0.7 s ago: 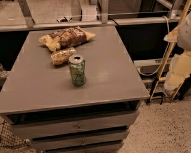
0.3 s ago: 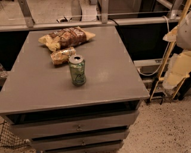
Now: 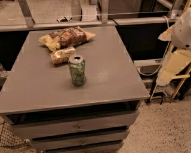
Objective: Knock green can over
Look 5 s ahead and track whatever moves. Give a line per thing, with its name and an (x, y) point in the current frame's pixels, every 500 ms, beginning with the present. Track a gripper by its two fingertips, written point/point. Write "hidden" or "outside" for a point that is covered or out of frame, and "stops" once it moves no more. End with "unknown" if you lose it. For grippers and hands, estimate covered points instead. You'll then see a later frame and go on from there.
green can: (78, 71) (78, 71) (78, 71) (78, 71) (78, 71) (78, 70) (81, 68) (86, 66) (90, 64) (93, 65) (92, 69)
robot gripper: (159, 84)/(158, 38) (125, 77)/(126, 40) (99, 75)/(100, 42) (86, 78)/(86, 44) (78, 81)/(77, 47) (74, 76)/(74, 54) (76, 73)/(75, 56) (81, 70)/(79, 54) (86, 70)/(83, 54) (88, 73)/(83, 57) (85, 79)/(80, 62)

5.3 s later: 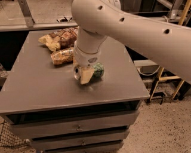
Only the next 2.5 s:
green can: (89, 71) (86, 74) (86, 74) (86, 75) (86, 78) (86, 77)
robot gripper: (83, 83)/(76, 65) (80, 86)/(73, 68) (80, 86)/(73, 68) (82, 88)/(72, 69) (87, 94)/(68, 66) (93, 91)/(72, 59)

